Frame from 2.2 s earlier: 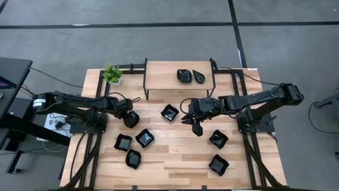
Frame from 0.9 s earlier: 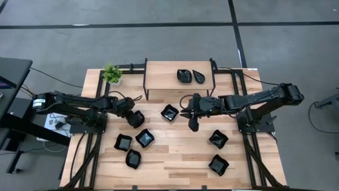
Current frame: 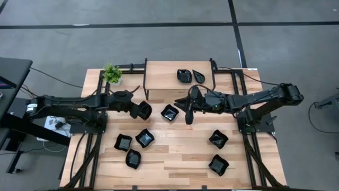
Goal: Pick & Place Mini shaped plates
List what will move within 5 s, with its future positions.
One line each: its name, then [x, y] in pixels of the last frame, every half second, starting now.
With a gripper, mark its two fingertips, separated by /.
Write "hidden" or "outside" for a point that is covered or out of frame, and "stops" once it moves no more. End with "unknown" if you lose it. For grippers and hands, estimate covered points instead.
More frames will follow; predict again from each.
black leaf-shaped dish: [145, 110] [154, 109] [158, 110] [159, 112] stops
robot's left gripper: [140, 107]/[141, 107] [151, 105]/[151, 105] [156, 107]/[156, 107] [156, 108]/[156, 108] [156, 110]/[156, 110] [156, 112]/[157, 112] [157, 110]/[157, 111] stops
robot's right gripper: [173, 105]/[174, 102] [174, 99]/[175, 97] [173, 104]/[175, 101] [159, 108]/[160, 105] [158, 111]/[160, 104] [161, 113]/[163, 104] [160, 111]/[163, 104] [161, 109]/[162, 106] stops

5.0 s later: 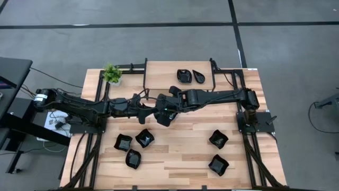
black leaf-shaped dish: [161, 113] [163, 114] [168, 112] [176, 98] [182, 80] [185, 72] [185, 74] [185, 74] [185, 77] stops
robot's left gripper: [157, 109]/[157, 110] [157, 110]/[158, 112] [157, 108]/[158, 111] [152, 102]/[152, 105] [150, 100]/[151, 105] [150, 98]/[151, 101] [150, 97]/[150, 101] [150, 97]/[150, 101] [150, 97]/[151, 101] [150, 98]/[151, 102] [150, 106]/[151, 110]
robot's right gripper: [161, 107]/[161, 107] [162, 109]/[162, 108] [167, 110]/[167, 110] [176, 92]/[176, 92] [183, 68]/[183, 68] [185, 67]/[185, 67] [183, 67]/[183, 66] [183, 67]/[183, 66] [184, 64]/[184, 63] [179, 60]/[179, 59] [179, 69]/[179, 68]

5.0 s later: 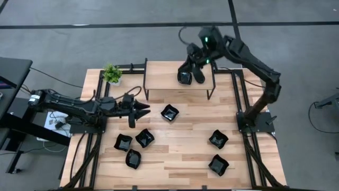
robot's left gripper: [150, 107]/[151, 111] [145, 130]/[145, 135] [134, 159]/[133, 165] [130, 165]/[128, 170] [132, 162]/[130, 167] [132, 162]/[129, 167] [132, 161]/[129, 166] [133, 162]/[130, 167] [132, 165]/[131, 166] [133, 164]/[133, 164] [132, 166]/[131, 167]
robot's right gripper: [178, 70]/[178, 69] [181, 105]/[181, 103] [183, 143]/[183, 141] [182, 153]/[182, 152] stops

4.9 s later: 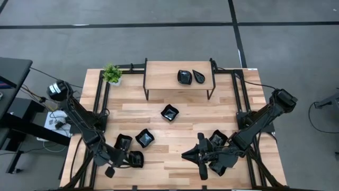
black leaf-shaped dish: [136, 159] [136, 159] [136, 159] [136, 160] [136, 160] [137, 162] [138, 163] [138, 162] [140, 157] [146, 155] [147, 156]
robot's left gripper: [132, 165]/[132, 166] [133, 165]/[130, 171] [134, 164]/[131, 169] [134, 164]/[132, 168] [134, 166]/[133, 168] [135, 169]/[134, 170] [135, 170]/[135, 171] [135, 169]/[135, 170] [138, 162]/[137, 164] [142, 155]/[141, 157] [141, 158]/[140, 160]
robot's right gripper: [182, 154]/[182, 153] [182, 154]/[182, 153] [182, 154]/[182, 152] [182, 153]/[182, 152] [182, 153]/[182, 152] [182, 153]/[182, 152] [182, 154]/[182, 152] [182, 154]/[182, 152] [178, 144]/[178, 142] [162, 143]/[162, 142] [152, 148]/[152, 147]

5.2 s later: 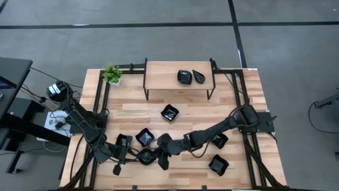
black leaf-shaped dish: [147, 157] [146, 157] [146, 157] [146, 157] [146, 157] [147, 161] [143, 164] [152, 149] [165, 122] [174, 97] [179, 84]
robot's left gripper: [140, 159]/[139, 162] [138, 157]/[138, 159] [138, 158]/[138, 160] [138, 158]/[138, 160] [138, 158]/[138, 160] [138, 158]/[138, 160] [138, 158]/[138, 160] [137, 160]/[137, 161] [141, 154]/[141, 156] [149, 120]/[150, 122] [148, 108]/[149, 110]
robot's right gripper: [150, 154]/[151, 152] [150, 158]/[153, 151] [151, 157]/[154, 149] [150, 161]/[153, 154] [150, 157]/[152, 153] [151, 155]/[151, 155] [147, 157]/[147, 157] [156, 145]/[156, 145] [168, 119]/[168, 119] [194, 76]/[194, 76] [191, 71]/[191, 71]

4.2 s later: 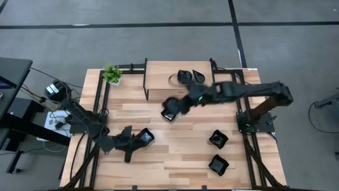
black leaf-shaped dish: [172, 105] [176, 92] [181, 79] [184, 76] stops
robot's left gripper: [147, 143]/[147, 145] [148, 108]/[148, 110] [149, 113]/[149, 115] [149, 120]/[149, 122] [149, 122]/[149, 124] [149, 121]/[149, 123] [149, 121]/[149, 123] [148, 123]/[148, 125] [145, 126]/[145, 128] [148, 112]/[148, 114] [148, 115]/[148, 117]
robot's right gripper: [178, 103]/[178, 103] [197, 68]/[197, 68] [189, 74]/[189, 74] [191, 73]/[191, 73] [192, 73]/[193, 73] [193, 73]/[193, 73] [192, 72]/[195, 73] [185, 81]/[188, 79] [179, 102]/[181, 98] [195, 94]/[196, 90] [197, 105]/[197, 101]

